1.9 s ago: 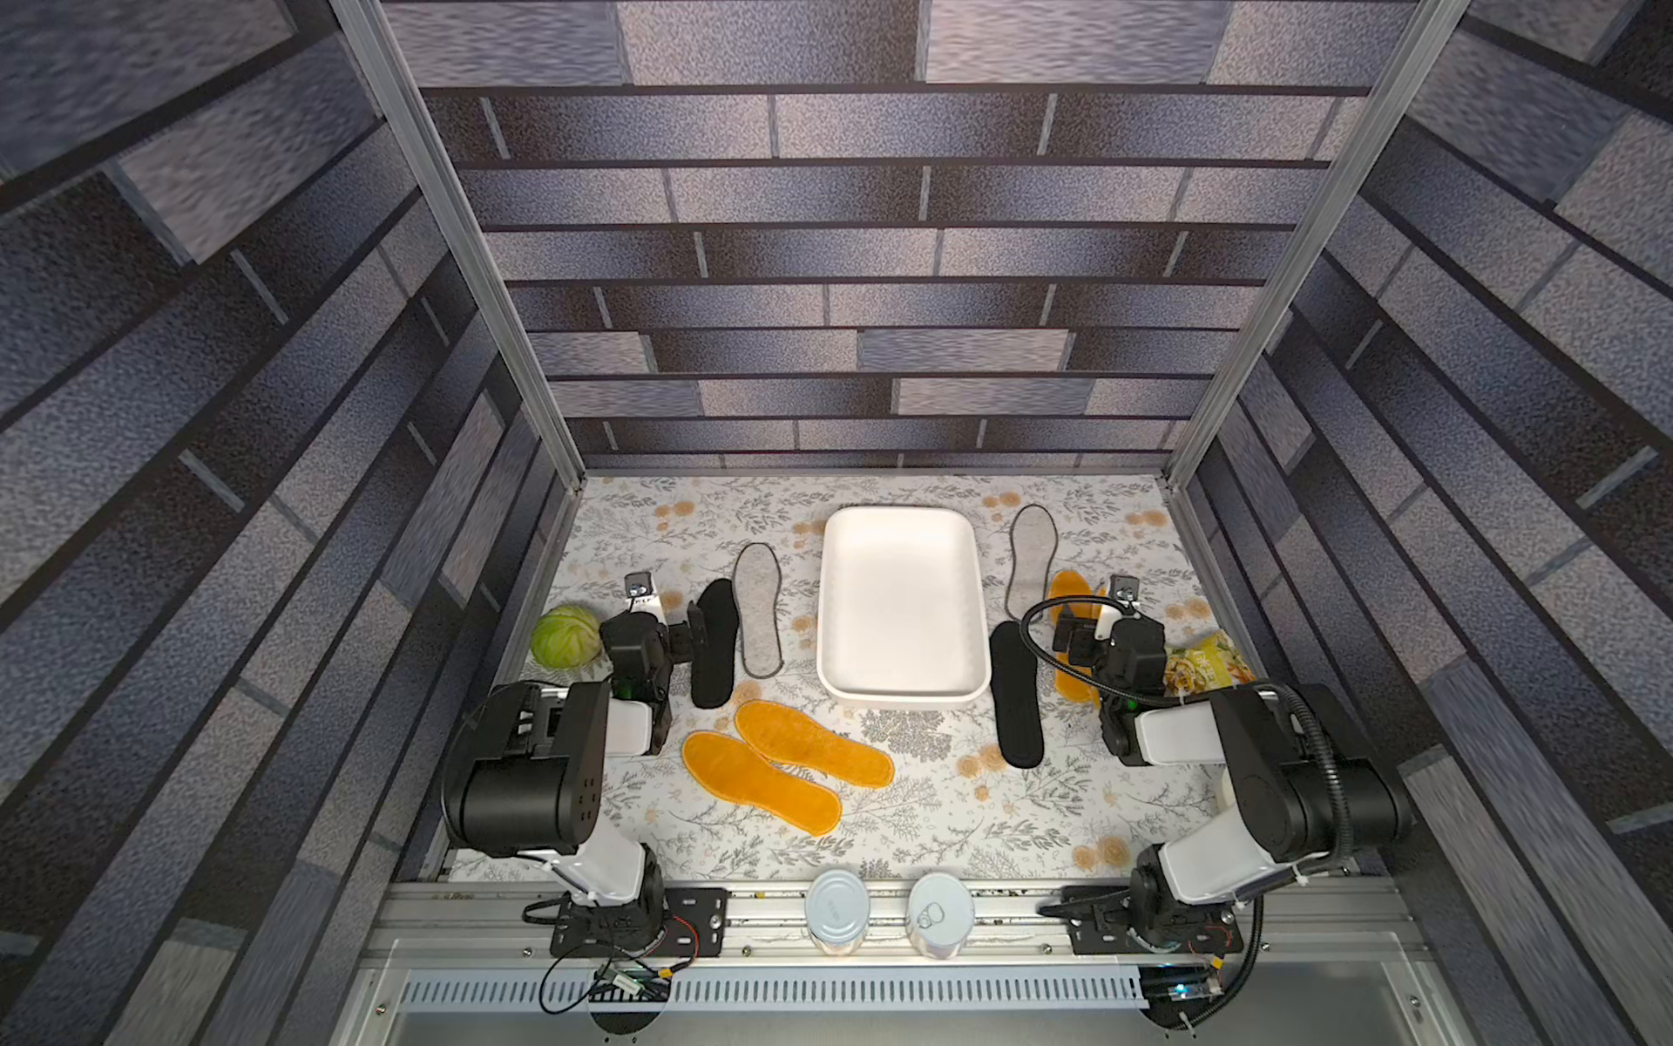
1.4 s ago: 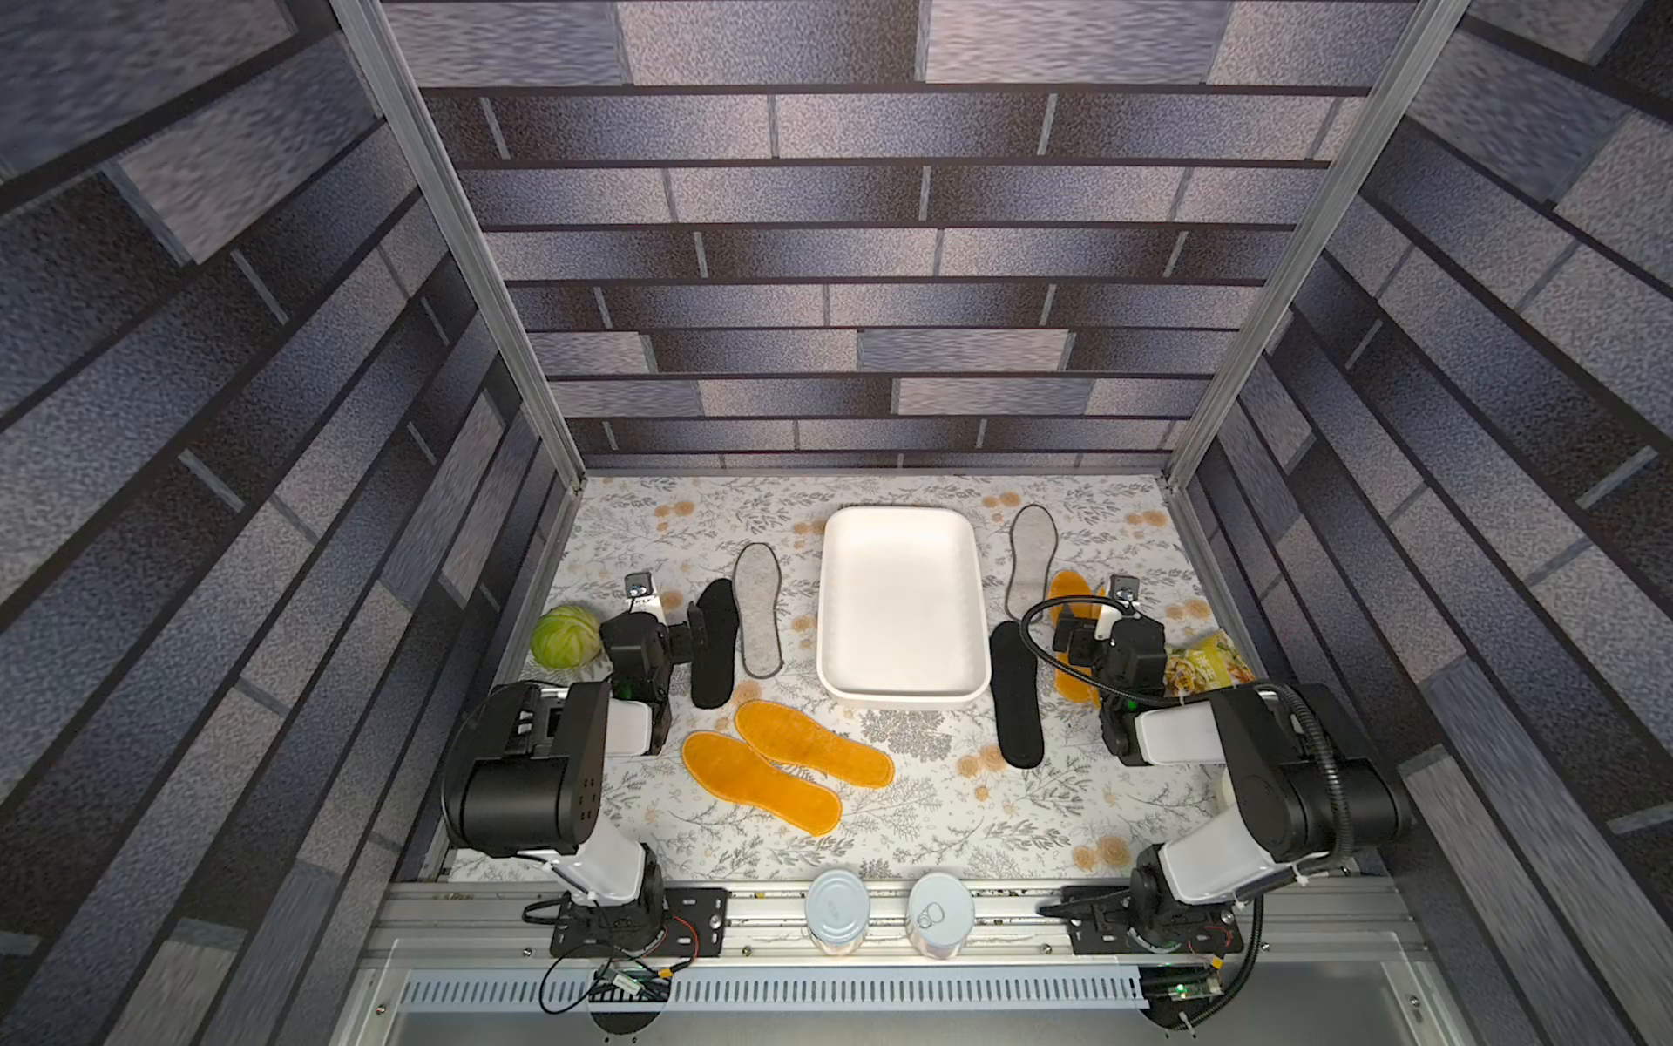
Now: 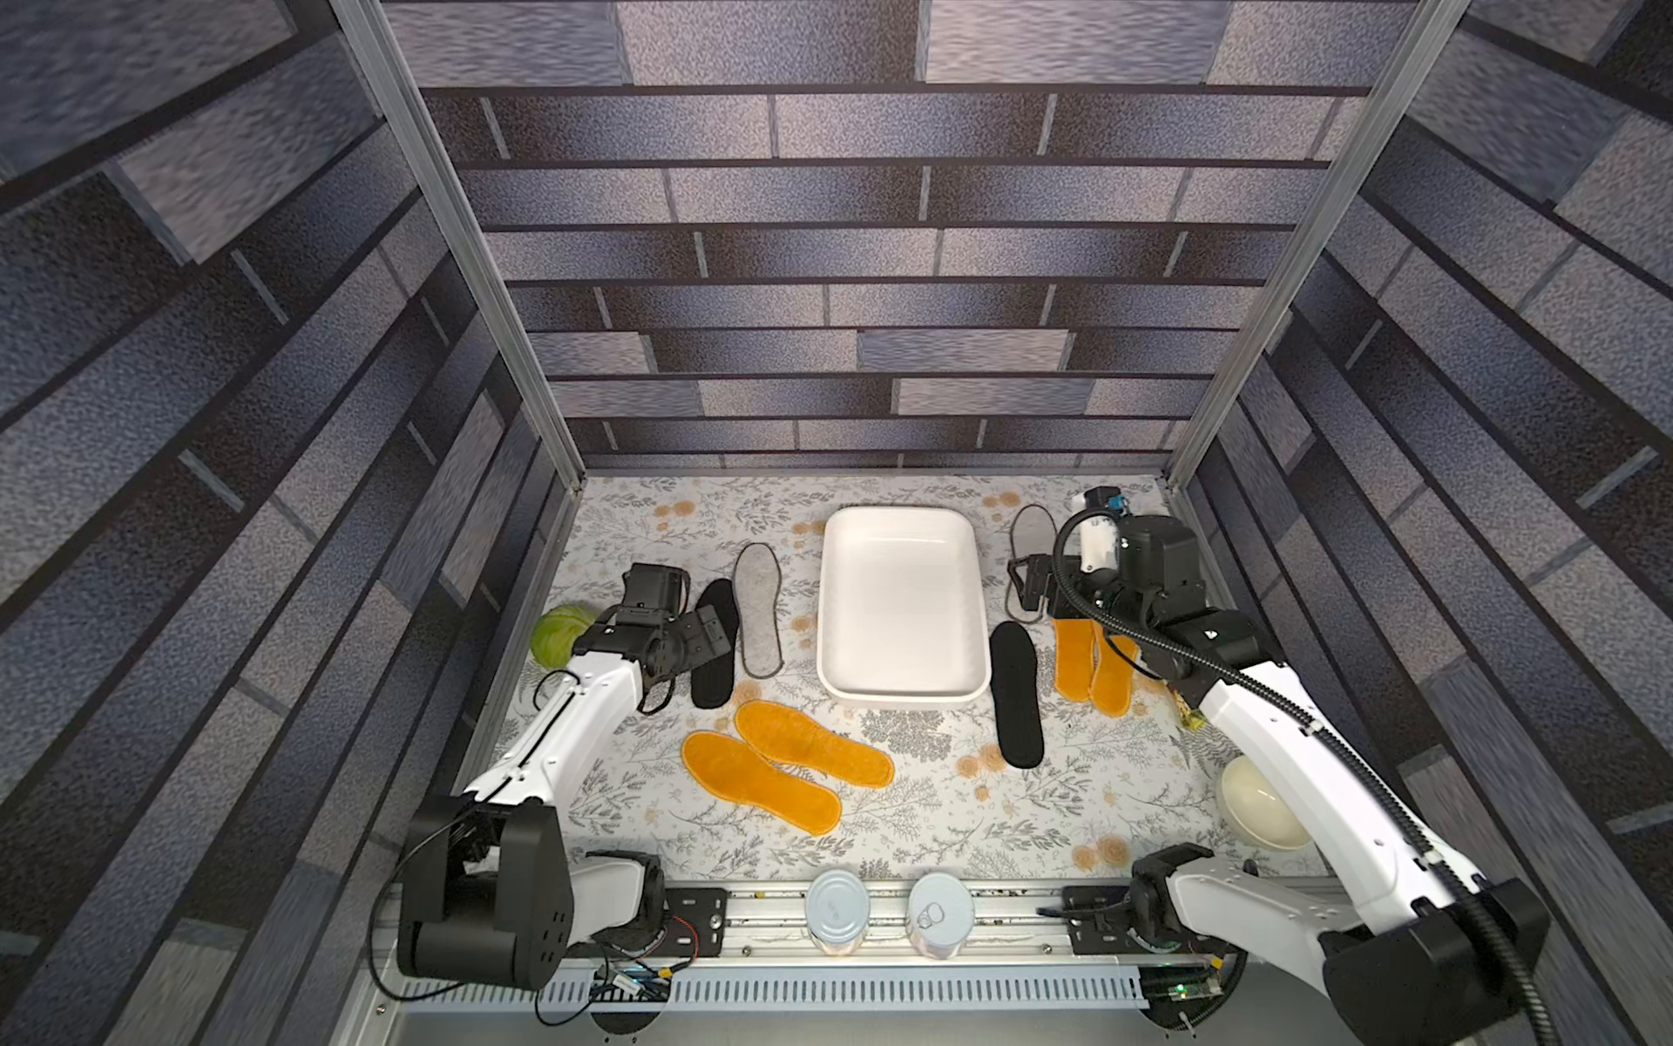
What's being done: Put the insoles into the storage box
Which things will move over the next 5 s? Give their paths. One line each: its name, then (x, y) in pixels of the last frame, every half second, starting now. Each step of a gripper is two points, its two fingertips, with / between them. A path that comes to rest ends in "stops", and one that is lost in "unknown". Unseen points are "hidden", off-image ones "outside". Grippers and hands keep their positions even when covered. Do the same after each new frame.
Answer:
robot's left gripper: (656, 663)/(716, 634) (682, 700)/(742, 675) (681, 680)/(741, 658) (681, 673)/(740, 657) (687, 679)/(742, 668) (682, 679)/(738, 669) (679, 679)/(731, 669) stops
robot's right gripper: (1011, 564)/(1072, 565) (929, 615)/(989, 610) stops

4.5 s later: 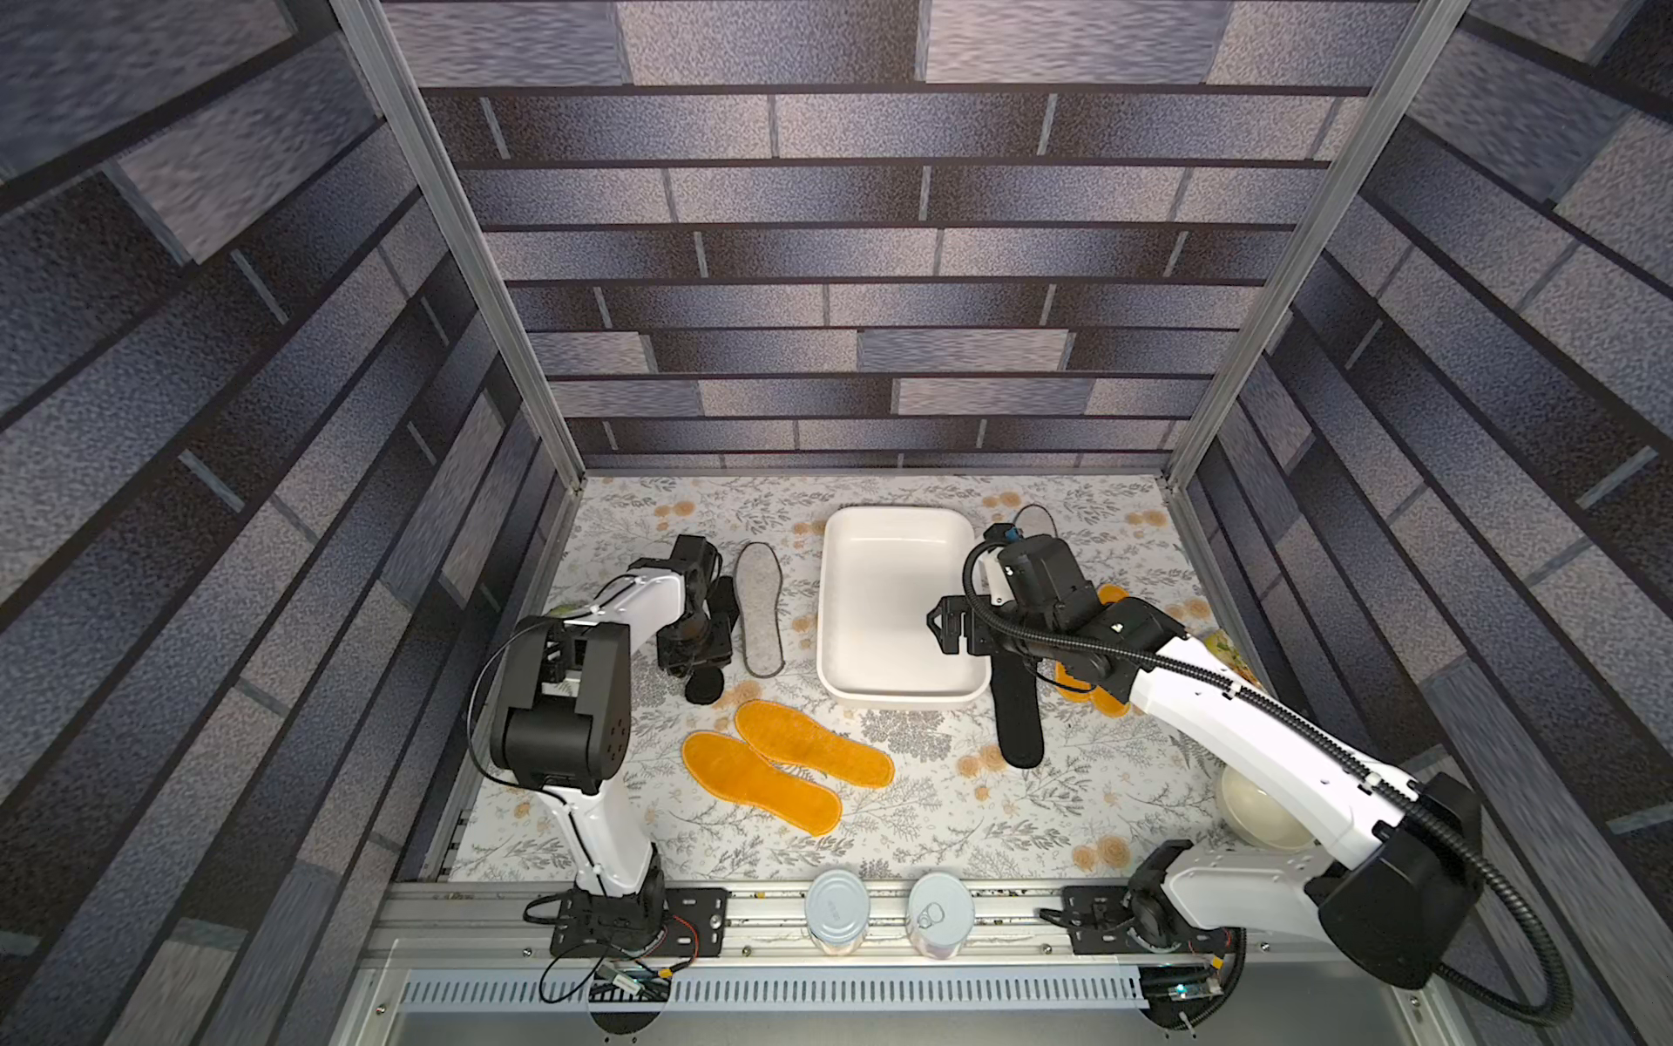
black insole: (711, 641) (707, 642) (703, 643) (688, 648) (720, 623) (763, 590) (807, 558) (838, 562) (865, 575) (866, 588) (865, 594)
robot's left gripper: (693, 670)/(721, 664) (688, 673)/(719, 666) (682, 673)/(714, 666) (667, 679)/(700, 673) (656, 665)/(691, 662) (697, 612)/(730, 601) (777, 596)/(809, 587) (838, 572)/(870, 565) (854, 597)/(888, 593) (845, 612)/(879, 608) (845, 614)/(879, 609)
robot's right gripper: (929, 619)/(991, 616) (928, 622)/(989, 619) (927, 624)/(988, 620) (925, 626)/(986, 623) (924, 627)/(985, 624) (911, 624)/(969, 622) (920, 628)/(977, 627) (963, 627)/(1024, 627) (993, 639)/(1057, 639) stops

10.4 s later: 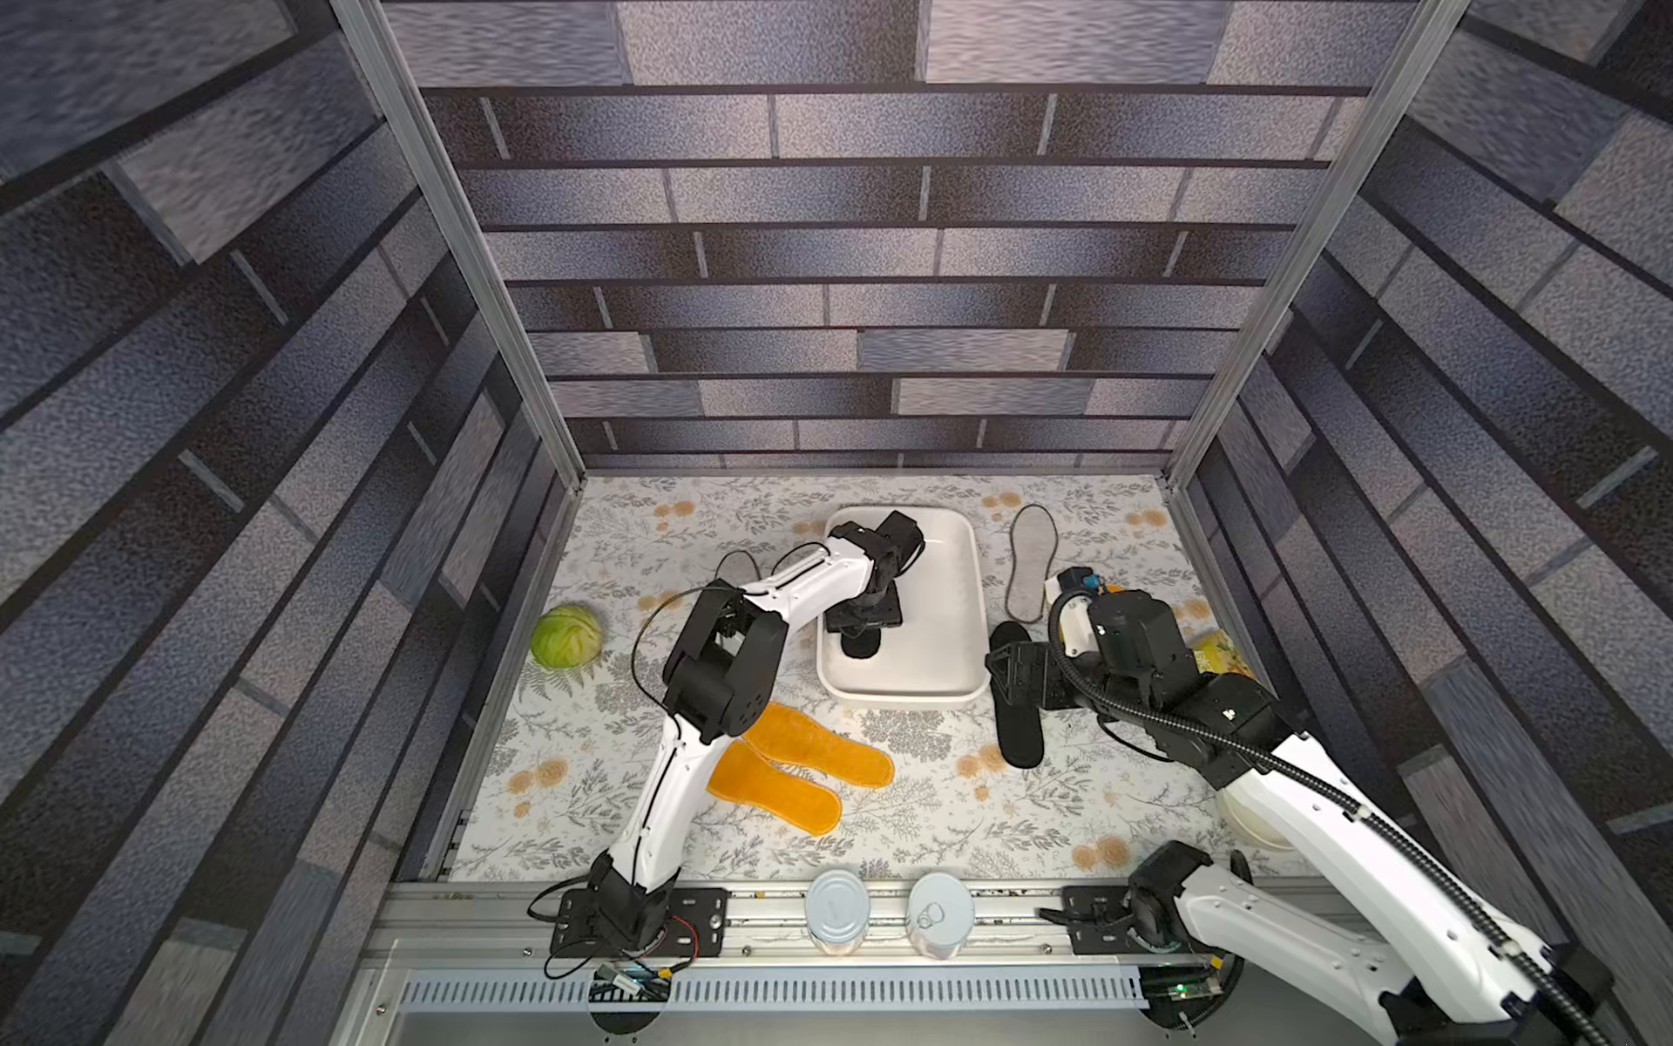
robot's left gripper: (840, 625)/(880, 621) (837, 624)/(883, 620) (838, 622)/(883, 618) (853, 583)/(904, 579) (818, 558)/(881, 546) (735, 606)/(792, 580) (727, 614)/(781, 585) stops
robot's right gripper: (988, 659)/(1051, 657) (989, 659)/(1050, 657) (989, 659)/(1051, 657) (991, 660)/(1053, 659) (1004, 676)/(1073, 685) (1007, 716)/(1073, 724) (995, 713)/(1057, 719) (991, 718)/(1053, 724) (997, 727)/(1059, 733) (1003, 728)/(1056, 733) (992, 711)/(1045, 710)

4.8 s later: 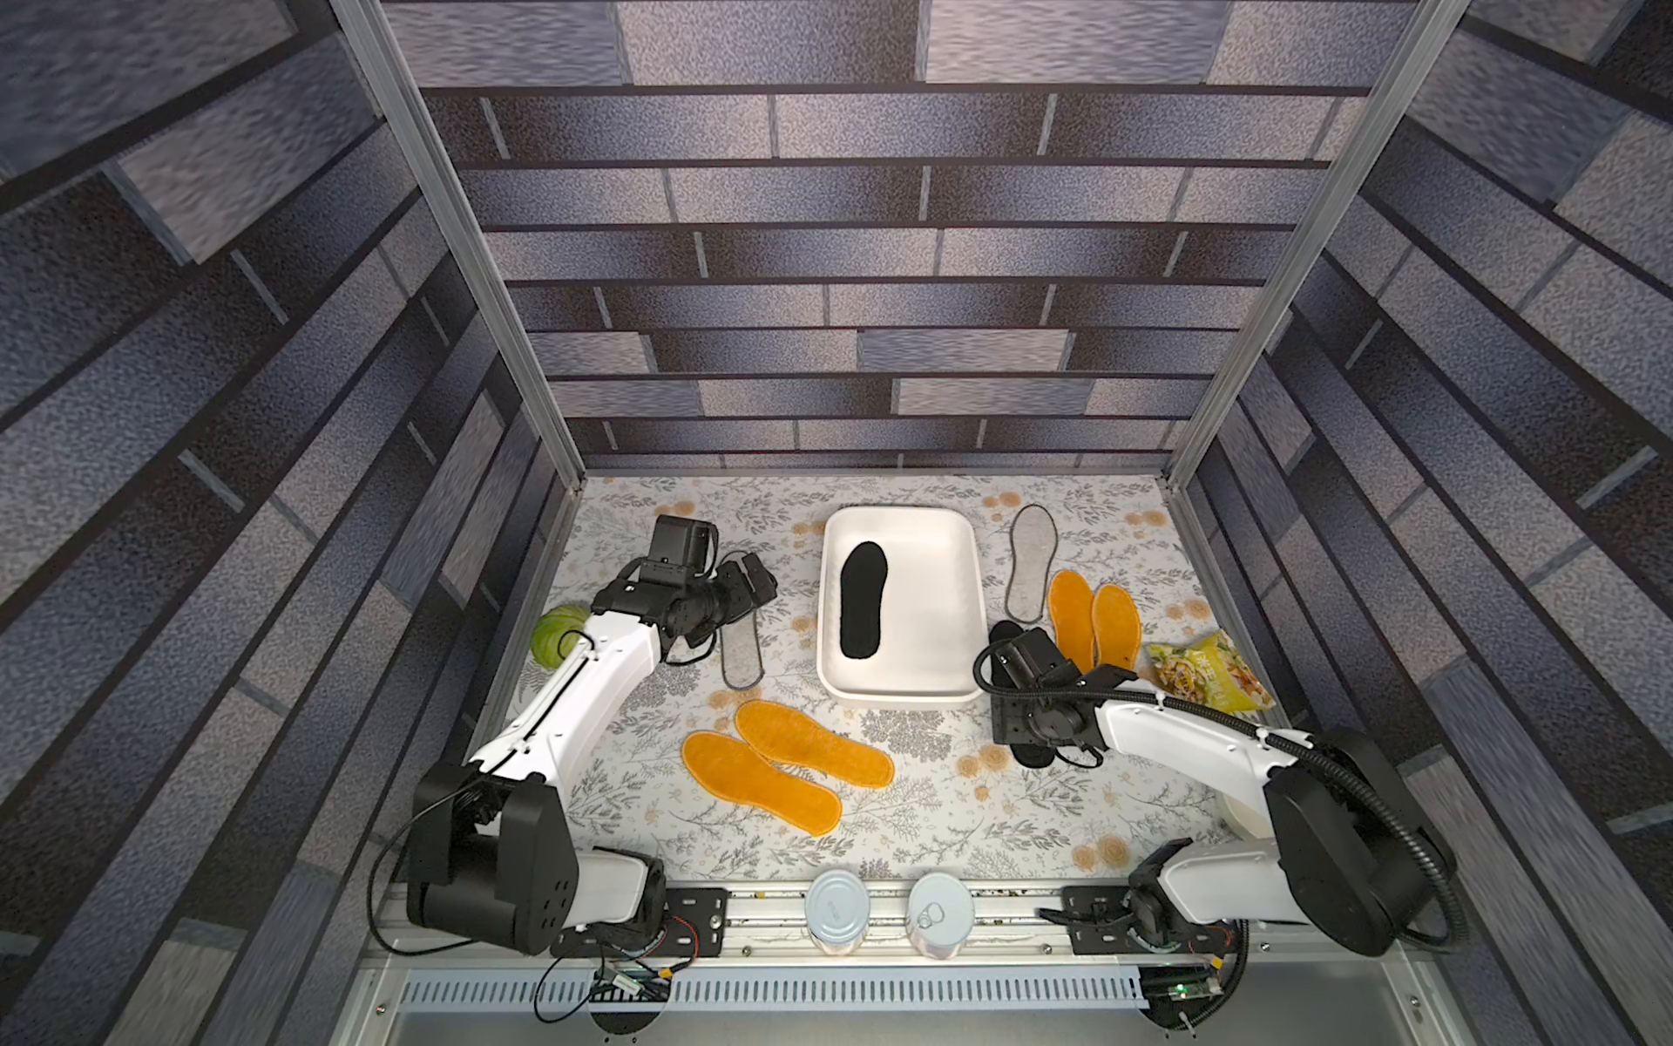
black insole: (1020, 693) (1015, 691) (1016, 690) (1017, 686) (1019, 680) (1030, 654) (979, 593) (945, 581) (925, 592) stops
robot's right gripper: (1000, 722)/(1053, 723) (991, 713)/(1041, 711) (999, 716)/(1047, 717) (1003, 715)/(1037, 716) (1007, 707)/(1035, 709) (1019, 683)/(1048, 686) (975, 601)/(1004, 606) (920, 599)/(947, 605) (909, 609)/(939, 614) stops

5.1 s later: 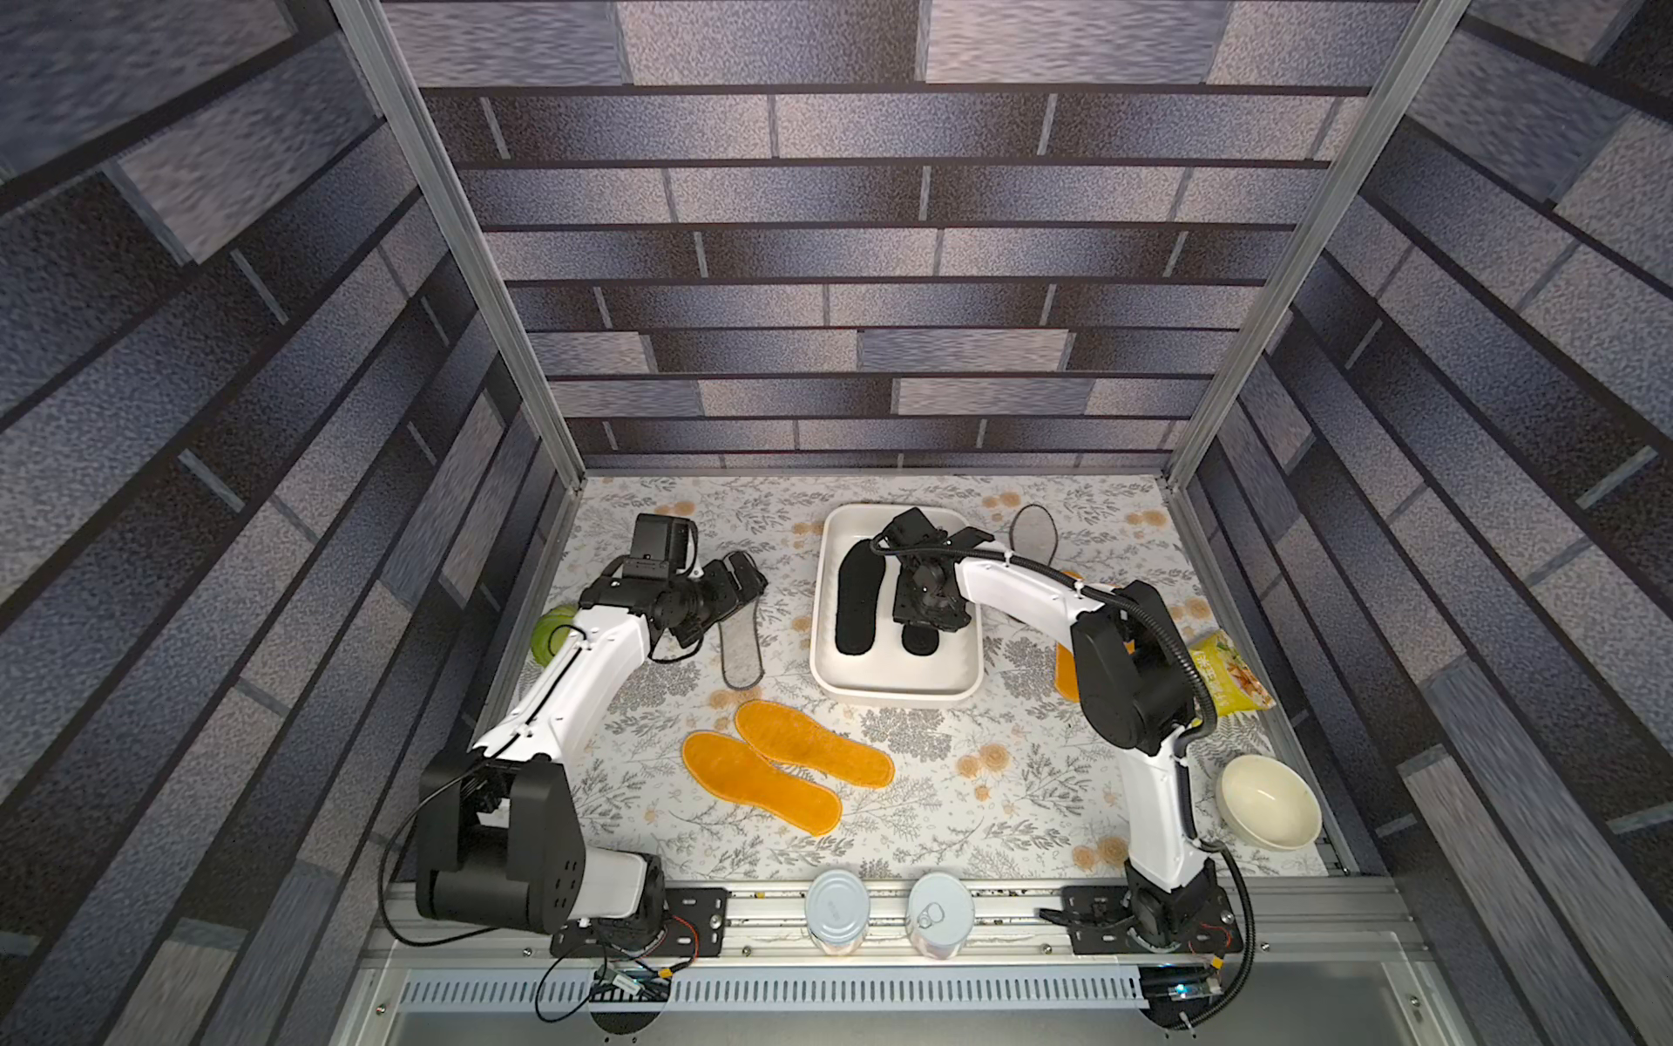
robot's left gripper: (716, 616)/(765, 582) (716, 616)/(765, 582) (716, 616)/(765, 582) (715, 616)/(764, 582) (714, 616)/(763, 581) (704, 623)/(755, 589) (706, 642)/(761, 613) (703, 641)/(761, 619) stops
robot's right gripper: (904, 616)/(934, 621) (904, 621)/(935, 625) (906, 619)/(939, 624) (901, 619)/(945, 625) (897, 602)/(946, 609) (901, 553)/(954, 560) (936, 568)/(992, 575) (950, 599)/(1009, 604) stops

